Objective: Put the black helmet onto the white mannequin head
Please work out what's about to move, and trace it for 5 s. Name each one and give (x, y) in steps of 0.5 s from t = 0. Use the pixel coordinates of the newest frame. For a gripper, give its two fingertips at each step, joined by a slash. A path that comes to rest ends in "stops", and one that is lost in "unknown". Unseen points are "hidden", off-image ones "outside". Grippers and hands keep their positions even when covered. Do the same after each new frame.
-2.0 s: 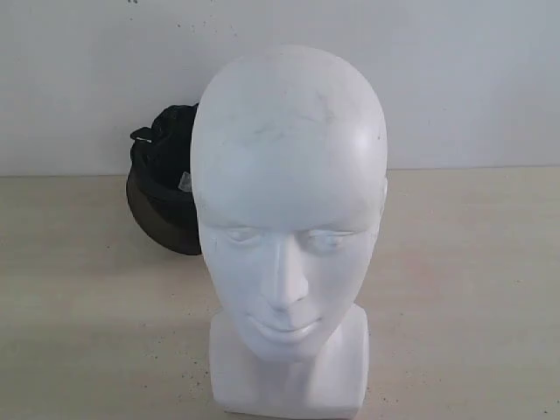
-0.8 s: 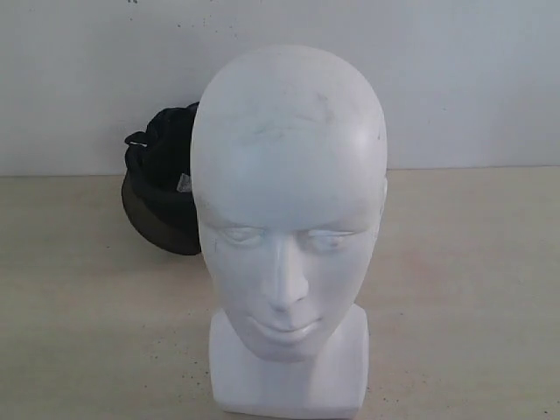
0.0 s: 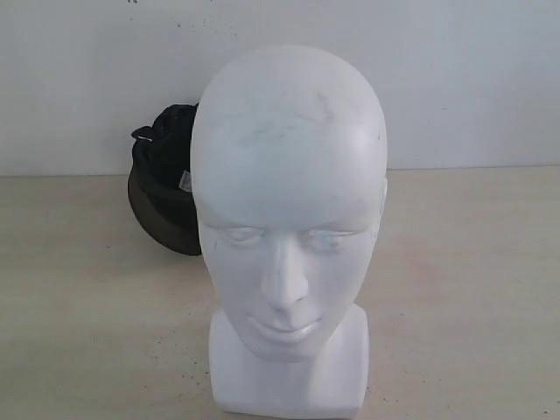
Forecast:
black helmet with tinted visor: (202, 178) (201, 178) (201, 178) (201, 178) (204, 178) (205, 178) (185, 197) (151, 228) (117, 260) (86, 322) (80, 366)
left gripper: outside outside outside (163, 107)/(161, 133) (166, 122)/(165, 139) (169, 128)/(167, 142) (154, 142)/(151, 155) (128, 165)/(123, 178) (101, 188)/(95, 201) (74, 207)/(65, 219) outside

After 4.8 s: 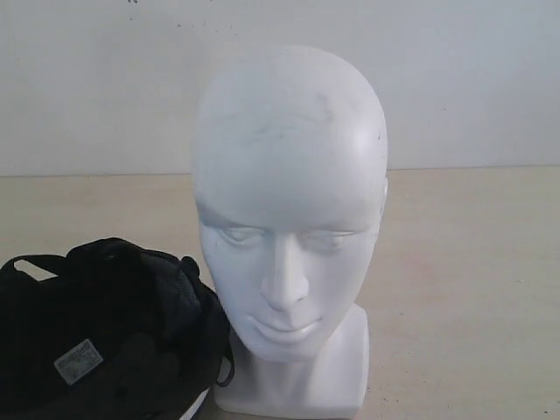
black helmet with tinted visor: (80, 367) (80, 364) (69, 366) (59, 367) (59, 367) (59, 367) (59, 367) (59, 367) (60, 367) (57, 366) (50, 364)
left gripper: outside outside outside outside outside outside outside (74, 385)/(57, 411) (103, 377)/(102, 411) (123, 369)/(130, 398) (116, 360)/(123, 381)

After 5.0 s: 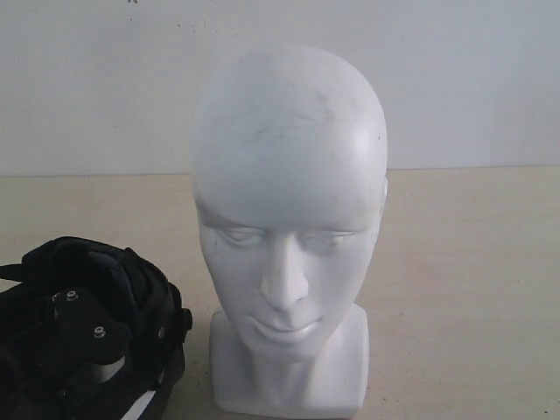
black helmet with tinted visor: (50, 364) (9, 313) (0, 140) (0, 0) hidden hidden hidden (74, 0) (125, 0) (209, 0) (294, 0)
left gripper: (116, 360)/(123, 381) (48, 262)/(58, 282) outside outside outside outside outside outside outside outside outside

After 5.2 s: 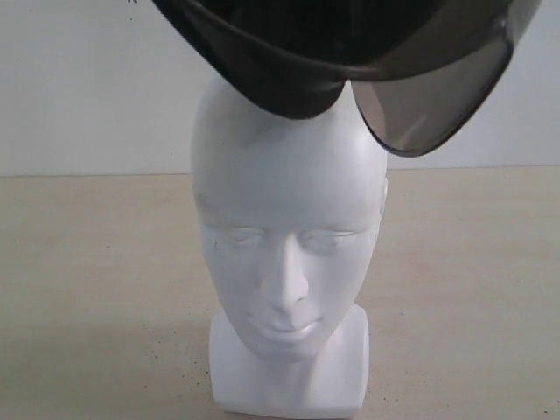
black helmet with tinted visor: (328, 0) (374, 1) (396, 5) (384, 9) (372, 13) (354, 18) (357, 31) (352, 83) (333, 111) (318, 133) (308, 153)
left gripper: outside outside outside outside outside outside outside (266, 0)/(261, 0) (237, 21)/(231, 17) (209, 50)/(203, 44) (191, 83)/(186, 78)

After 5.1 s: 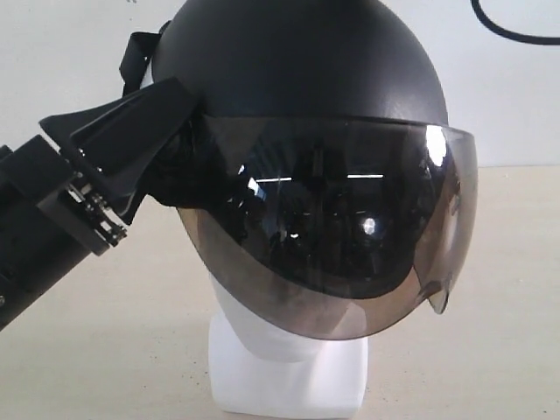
black helmet with tinted visor: (306, 157) (312, 178) (312, 178) (312, 178) (312, 178) (312, 178) (312, 178) (312, 178) (311, 179) (304, 183) (291, 182)
left gripper: (189, 90)/(184, 85) (131, 101)/(152, 82) (114, 96)/(140, 82) (80, 58)/(87, 99) (107, 157)/(110, 170) (90, 94)/(94, 112) (105, 125)/(110, 137) (148, 148)/(154, 139) (177, 165)/(171, 174) (168, 200)/(160, 194) (154, 202)/(147, 208)

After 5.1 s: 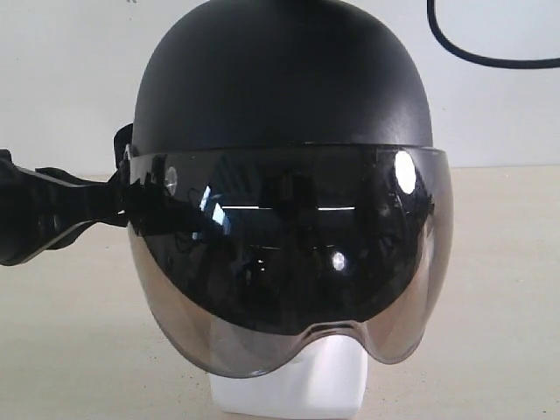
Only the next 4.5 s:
left gripper: (150, 201)/(144, 210) (159, 208)/(152, 203) (144, 194)/(140, 229) (82, 133)/(83, 151) outside outside outside outside outside outside
right gripper: outside outside outside outside outside outside (474, 64)/(462, 44) (396, 84)/(387, 65) (332, 85)/(322, 65) (303, 89)/(294, 71)

